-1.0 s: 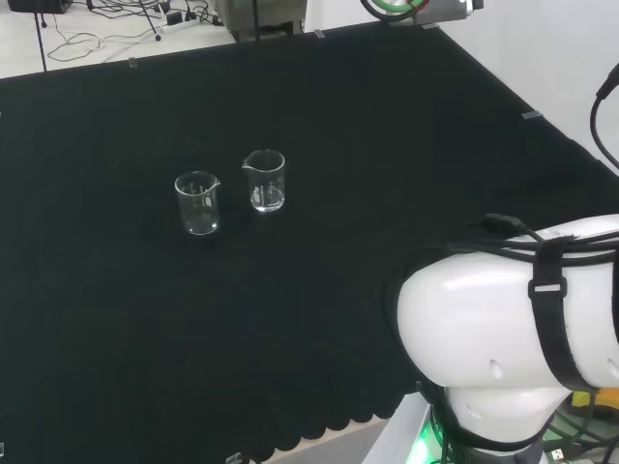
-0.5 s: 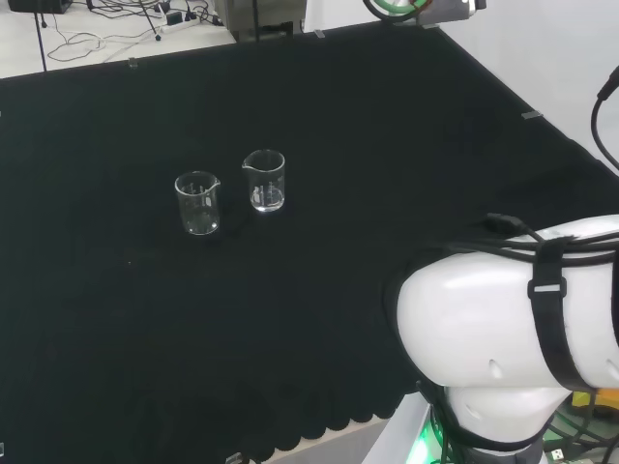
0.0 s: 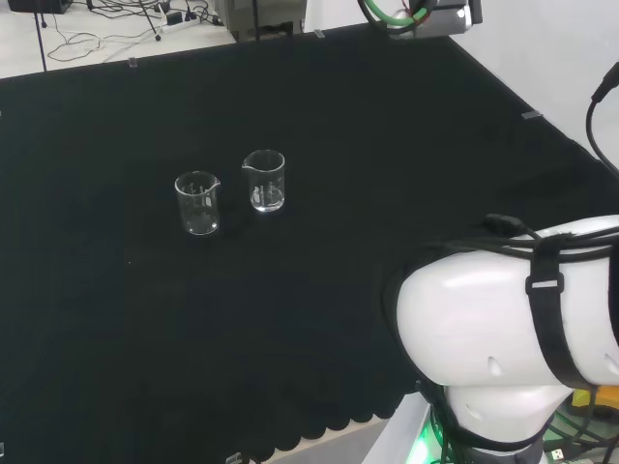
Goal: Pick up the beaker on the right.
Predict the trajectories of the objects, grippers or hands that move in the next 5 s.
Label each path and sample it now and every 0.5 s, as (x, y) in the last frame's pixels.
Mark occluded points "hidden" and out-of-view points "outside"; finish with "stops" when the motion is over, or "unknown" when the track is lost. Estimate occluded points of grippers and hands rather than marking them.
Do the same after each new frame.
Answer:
robot's hand: outside outside (326, 23) (315, 73) (310, 116) (300, 131) (285, 141) (283, 154) (277, 154) (273, 161) (266, 165)

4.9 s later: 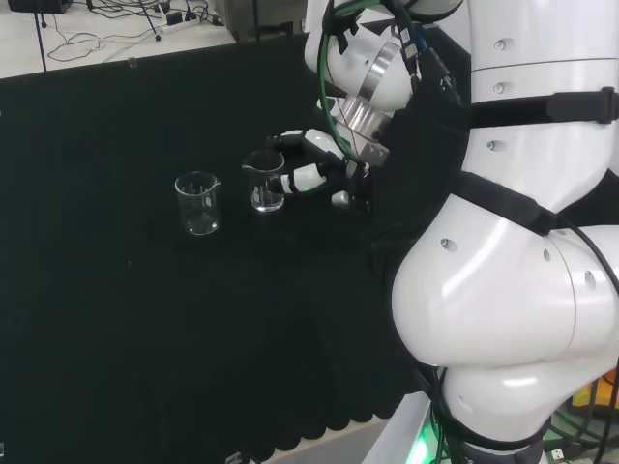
clear glass beaker with liquid: (265, 181) (263, 180) (262, 180) (262, 180) (262, 180) (262, 180) (260, 179) (261, 177) (265, 168) (269, 157) (274, 146)
robot's hand: (267, 164) (260, 168) (259, 165) (253, 168) (254, 163) (253, 166) (244, 171) (250, 166) (245, 169) (241, 177) (262, 140)

